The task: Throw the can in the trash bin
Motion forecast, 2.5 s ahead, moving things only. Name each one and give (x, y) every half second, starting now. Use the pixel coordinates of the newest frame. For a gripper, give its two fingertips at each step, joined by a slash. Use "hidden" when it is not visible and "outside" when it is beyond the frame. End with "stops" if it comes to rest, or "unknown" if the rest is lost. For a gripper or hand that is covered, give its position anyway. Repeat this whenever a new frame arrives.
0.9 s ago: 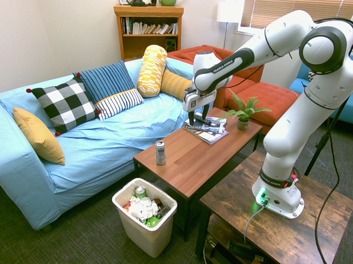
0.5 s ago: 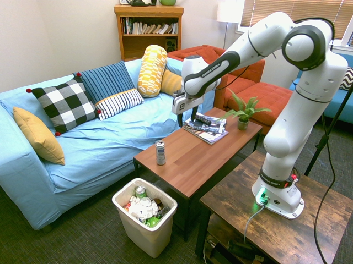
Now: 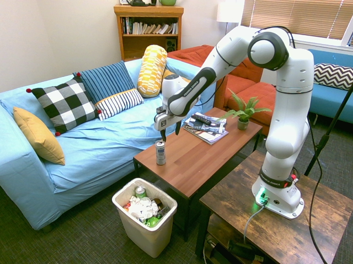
silver drink can: (161, 153) (161, 153) (161, 153) (161, 153) (155, 159) (146, 172)
robot gripper: (164, 142)/(176, 135) (158, 150)/(170, 143) (157, 153)/(169, 147) (157, 153)/(167, 148) (151, 159)/(159, 155) (142, 172)/(150, 167)

